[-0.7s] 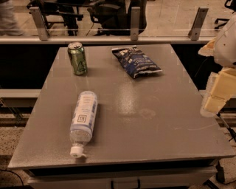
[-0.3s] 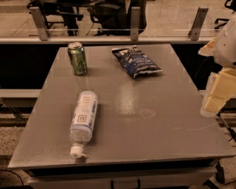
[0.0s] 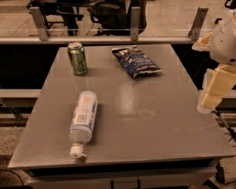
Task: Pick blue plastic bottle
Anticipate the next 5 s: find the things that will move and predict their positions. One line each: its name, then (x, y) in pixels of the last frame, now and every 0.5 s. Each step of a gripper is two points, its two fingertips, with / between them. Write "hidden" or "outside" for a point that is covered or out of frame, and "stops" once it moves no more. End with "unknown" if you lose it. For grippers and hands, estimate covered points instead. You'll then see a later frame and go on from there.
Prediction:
robot gripper: (192, 48)/(202, 111) (173, 39)/(190, 104) (146, 36)/(176, 100) (116, 39)/(159, 99) (86, 48)/(142, 100) (70, 65)/(131, 104) (55, 82)/(120, 107) (55, 94)/(119, 112) (57, 102)/(120, 116) (59, 107)/(117, 119) (64, 112)/(112, 122)

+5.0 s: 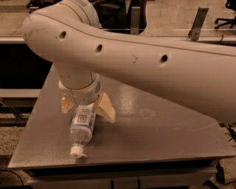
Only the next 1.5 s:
clear plastic bottle with blue and white label: (83, 121) (85, 123) (85, 114) (85, 106)
robot gripper: (64, 112)/(112, 122) (73, 114)/(103, 121) (75, 106)/(102, 112) (75, 97)/(103, 104)

